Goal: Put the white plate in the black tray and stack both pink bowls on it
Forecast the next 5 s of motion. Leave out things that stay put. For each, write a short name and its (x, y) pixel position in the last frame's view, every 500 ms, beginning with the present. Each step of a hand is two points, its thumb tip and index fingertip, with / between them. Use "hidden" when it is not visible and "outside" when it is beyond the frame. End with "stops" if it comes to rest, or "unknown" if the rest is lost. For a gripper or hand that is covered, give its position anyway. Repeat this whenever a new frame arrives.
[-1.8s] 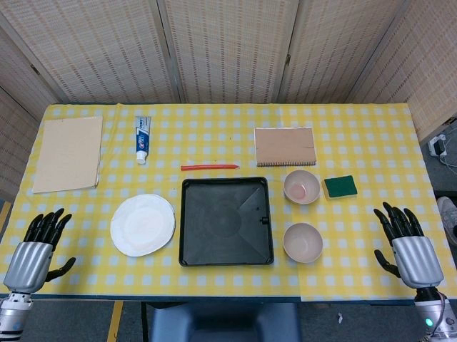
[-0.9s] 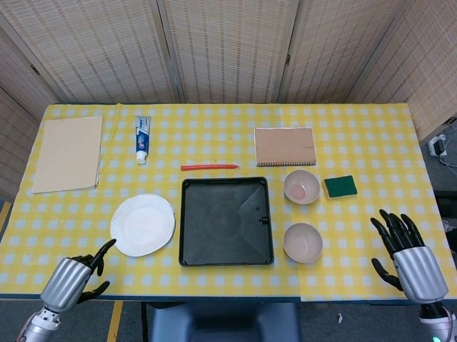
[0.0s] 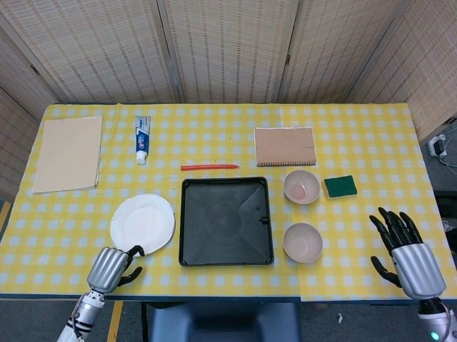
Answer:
white plate: (143, 225) (143, 225) (143, 225) (142, 223) (141, 221) (137, 213) (171, 215) (206, 219) (220, 215) (219, 212) (216, 212)
left robot hand: (141, 268)/(143, 254) (144, 260)/(146, 248) (144, 257)/(145, 244) (140, 253)/(141, 245) (135, 246)/(135, 241) (127, 238)/(128, 232) (158, 241)/(159, 235) (191, 243)/(194, 237) (206, 238)/(209, 232) (209, 239)/(216, 223) (212, 249)/(223, 218)
right robot hand: (372, 257)/(370, 216) (372, 257)/(369, 216) (372, 257)/(369, 216) (372, 257)/(369, 216) (372, 259)/(368, 218) (371, 262)/(367, 220) (372, 265)/(367, 223) (376, 267)/(373, 224) (384, 265)/(383, 221) stops

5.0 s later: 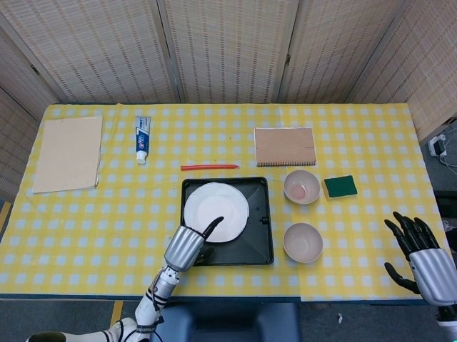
pink bowl: (303, 243) (303, 243) (303, 243) (303, 243) (303, 243) (305, 239) (278, 230) (237, 220) (219, 208) (210, 208) (212, 207)
left robot hand: (212, 249)/(223, 218) (177, 254)/(186, 222) (116, 255)/(112, 218) (67, 255)/(53, 215) (68, 256)/(54, 212) (73, 260)/(64, 216) (72, 261)/(63, 216) (68, 260)/(58, 215) (67, 259)/(57, 214) (68, 258)/(60, 214) (72, 260)/(66, 217)
right robot hand: (386, 264)/(385, 220) (378, 267)/(373, 225) (355, 265)/(349, 240) (333, 263)/(327, 252) (319, 262)/(313, 252) (315, 257)/(313, 254) (291, 249)/(290, 245) (249, 237)/(247, 235) (229, 225)/(228, 221) (229, 224)/(214, 203) (264, 209)/(251, 179)

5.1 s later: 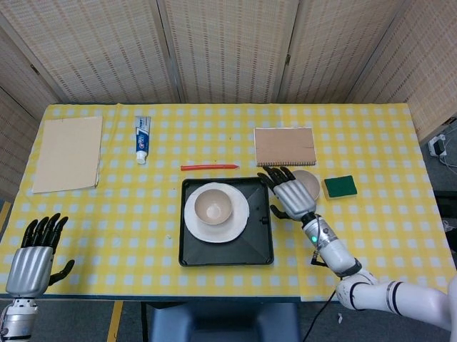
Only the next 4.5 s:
pink bowl: (301, 187) (301, 187) (301, 187) (300, 187) (281, 189) (235, 203) (216, 204) (213, 205) stops
right robot hand: (271, 207)/(258, 174) (312, 200)/(305, 183) (311, 205)/(306, 194) (306, 204)/(305, 200) (290, 207)/(289, 204) (248, 222)/(246, 219) (230, 222)/(228, 219) (230, 222)/(216, 204) (281, 225)/(269, 192) (371, 248)/(370, 209)

